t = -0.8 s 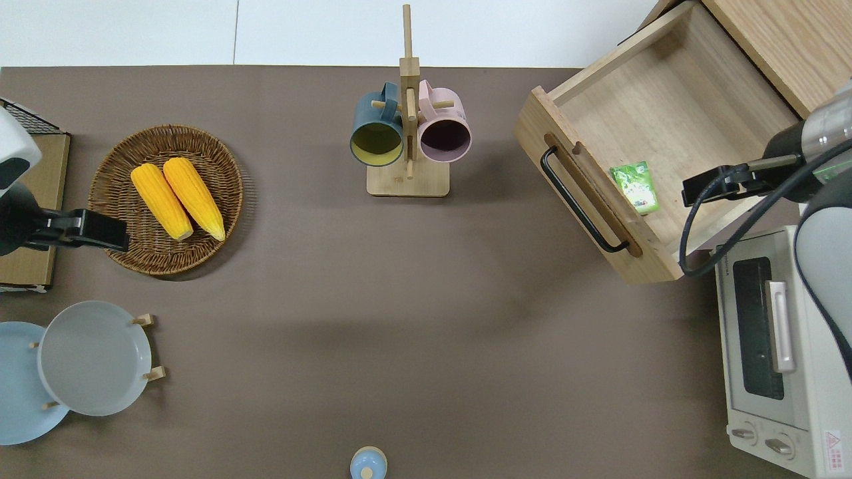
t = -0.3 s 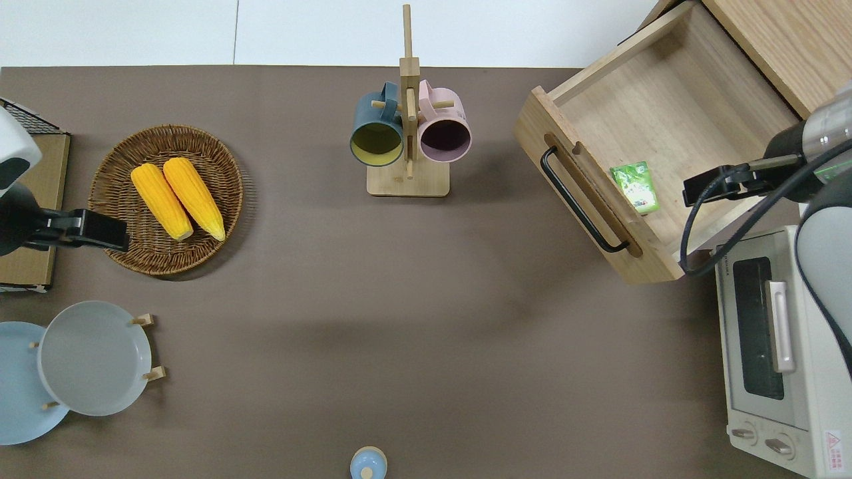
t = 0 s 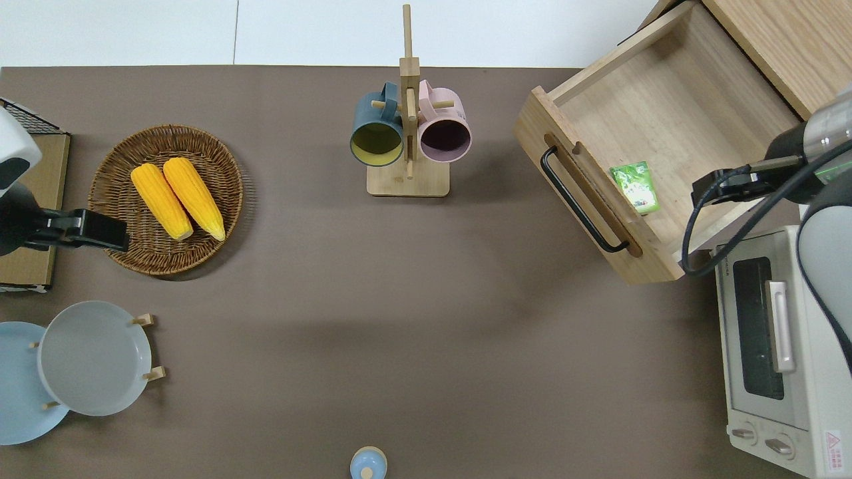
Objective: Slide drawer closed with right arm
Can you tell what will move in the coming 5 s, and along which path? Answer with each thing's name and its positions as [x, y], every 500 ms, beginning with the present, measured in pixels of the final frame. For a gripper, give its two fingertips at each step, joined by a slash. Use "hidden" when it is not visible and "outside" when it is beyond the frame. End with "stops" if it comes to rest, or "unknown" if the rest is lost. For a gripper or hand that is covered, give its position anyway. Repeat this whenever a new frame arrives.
wooden drawer with black handle: [658, 142] [658, 142] [658, 142] [658, 142] [658, 142] [658, 142] [658, 142] [691, 118] [751, 75] [775, 59] [783, 53]
right gripper: [694, 185]/[695, 202] [710, 182]/[712, 202] [658, 200]/[659, 219] [601, 220]/[600, 237] [563, 217]/[565, 232] [556, 199]/[563, 212] [579, 188]/[587, 200] [613, 164]/[621, 176] [691, 129]/[699, 141] [723, 118]/[731, 130] [735, 114]/[743, 126]

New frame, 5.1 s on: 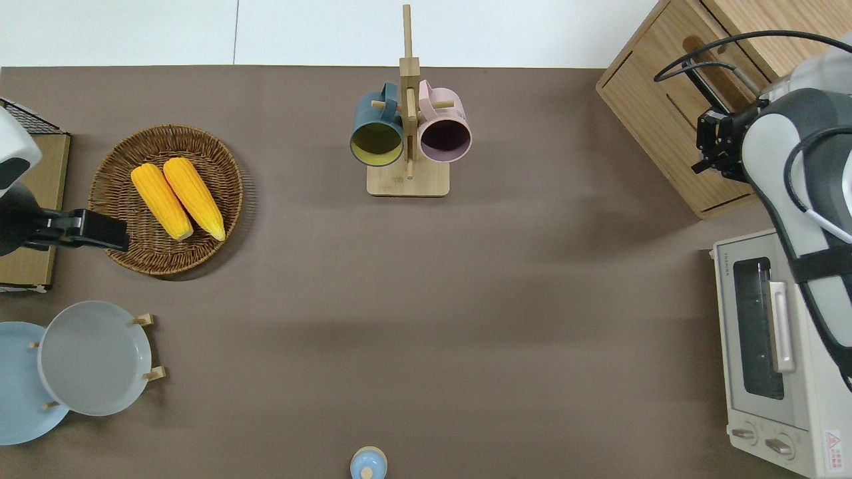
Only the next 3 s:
right gripper: [736, 114]/[744, 126] [739, 116]/[747, 128] [695, 122]/[701, 135] [660, 134]/[665, 151] [657, 160]/[661, 177] [662, 188]/[665, 206] [664, 205]/[667, 224]

